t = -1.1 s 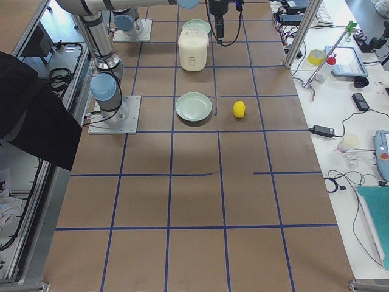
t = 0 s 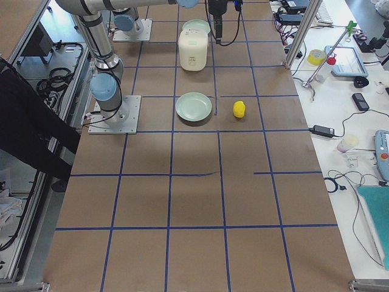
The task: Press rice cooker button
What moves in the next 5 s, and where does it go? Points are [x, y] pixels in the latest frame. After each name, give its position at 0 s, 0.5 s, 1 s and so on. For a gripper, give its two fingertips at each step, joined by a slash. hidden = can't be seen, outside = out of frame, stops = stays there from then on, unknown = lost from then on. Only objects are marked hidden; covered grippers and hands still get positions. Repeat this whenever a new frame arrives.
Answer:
black robot gripper: [218, 43]/[219, 43] [216, 41]/[218, 41] [215, 40]/[216, 40] [210, 38]/[211, 38] [202, 38]/[203, 38] [193, 37]/[194, 37] [191, 39]/[193, 39] [192, 41]/[193, 41] stops

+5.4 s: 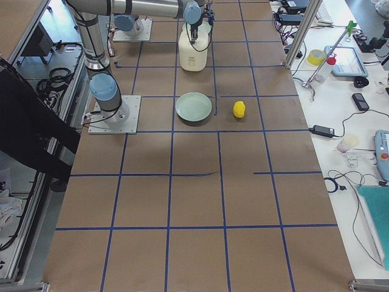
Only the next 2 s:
white rice cooker lid: [193, 38] [194, 30] [195, 21] [195, 18] [195, 18]
black robot gripper: [193, 44]/[194, 44] [203, 41]/[204, 41] [213, 39]/[215, 39] [219, 38]/[220, 38] [219, 39]/[221, 39]

